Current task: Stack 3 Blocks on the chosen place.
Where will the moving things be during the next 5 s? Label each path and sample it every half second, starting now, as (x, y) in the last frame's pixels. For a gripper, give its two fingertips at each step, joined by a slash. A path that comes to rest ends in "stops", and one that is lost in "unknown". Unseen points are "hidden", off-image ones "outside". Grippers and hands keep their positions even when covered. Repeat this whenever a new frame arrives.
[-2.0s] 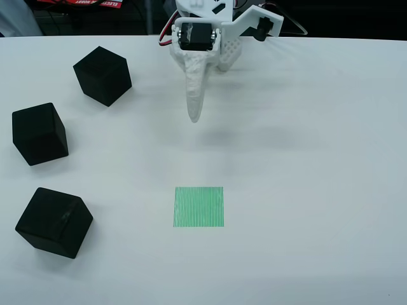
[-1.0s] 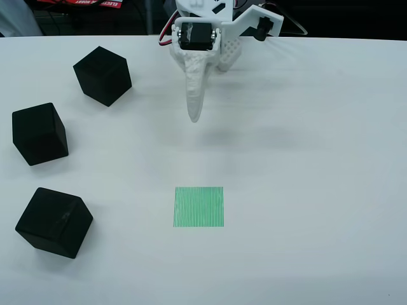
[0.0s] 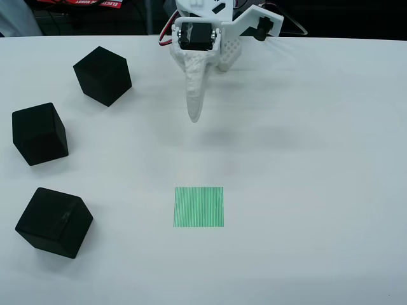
white robot gripper: (195, 118)/(194, 121) (195, 118)/(194, 121) (195, 118)/(194, 121) (197, 118)/(197, 121) (200, 118)/(200, 121) (202, 118)/(202, 121) (201, 118)/(201, 121) (189, 74)/(189, 68) (102, 67)/(106, 67) (56, 80)/(65, 87) (30, 112)/(51, 130)

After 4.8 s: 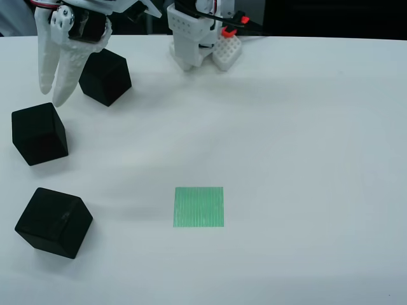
black cube: (55, 223) (55, 223) (55, 223) (55, 223) (55, 223) (55, 223) (68, 224) (136, 214) (167, 205) (184, 198) (194, 192)
white robot gripper: (45, 93)/(57, 105) (9, 140)/(41, 166) (24, 175)/(79, 198) (0, 174)/(52, 201) (4, 191)/(74, 214) (20, 205)/(90, 225) (41, 209)/(97, 230) (108, 203)/(167, 216) (138, 197)/(198, 205) (157, 191)/(214, 196) (167, 186)/(223, 189)

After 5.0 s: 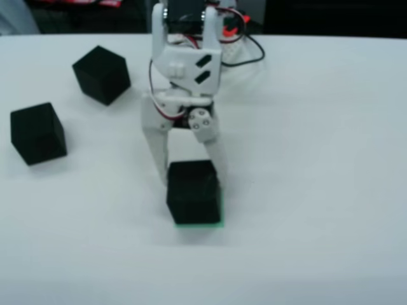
black cube: (39, 134) (39, 134) (39, 134) (39, 134) (39, 134) (39, 134) (40, 133) (40, 132) (36, 129) (61, 117) (113, 113)
white robot gripper: (167, 186)/(223, 189) (163, 186)/(221, 189) (161, 174)/(229, 176) (117, 116)/(160, 135) (61, 78)/(66, 99) (41, 89)/(41, 112) (38, 104)/(40, 129) (37, 116)/(41, 144) (32, 116)/(36, 145) (49, 99)/(68, 130) (88, 92)/(136, 122)

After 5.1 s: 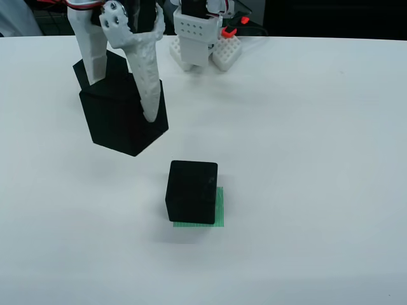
black cube: (124, 112) (173, 147) (177, 161) (182, 163) (187, 164) stops
black cube: (103, 76) (103, 76) (103, 76) (103, 76) (103, 76) (103, 76) (103, 76) (103, 76) (103, 76) (101, 76) (90, 73)
white robot gripper: (97, 91)/(151, 121) (144, 133)/(203, 156) (147, 149)/(205, 172) (152, 151)/(212, 172) (157, 153)/(220, 172) (148, 128)/(211, 145) (105, 68)/(151, 89) (84, 43)/(120, 67) (84, 52)/(118, 77) (86, 61)/(116, 87) (76, 56)/(103, 84)

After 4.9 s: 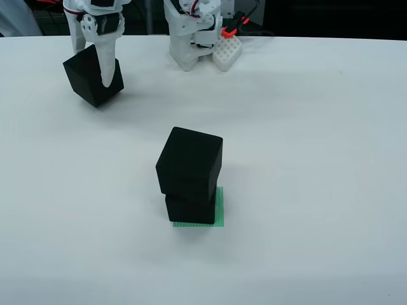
black cube: (93, 75) (74, 67) (127, 94) (183, 115) (188, 121) (184, 122) (183, 124) (189, 127) stops
white robot gripper: (80, 59)/(106, 86) (58, 44)/(89, 75) (102, 72)/(152, 99) (152, 97)/(219, 117) (157, 104)/(223, 124) (154, 105)/(219, 125) (152, 108)/(219, 126) (152, 111)/(228, 121) (139, 32)/(191, 35) (153, 11)/(166, 5) (179, 51)/(180, 43)

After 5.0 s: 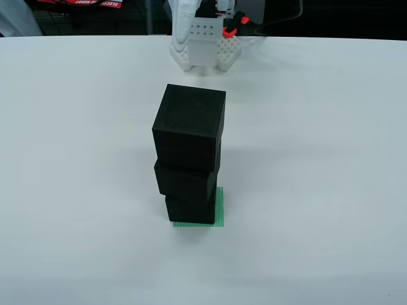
white robot gripper: (179, 51)/(180, 43) (185, 84)/(184, 81) (188, 103)/(188, 105) (190, 111)/(190, 114) (192, 117)/(192, 119) (194, 122)/(193, 125) stops

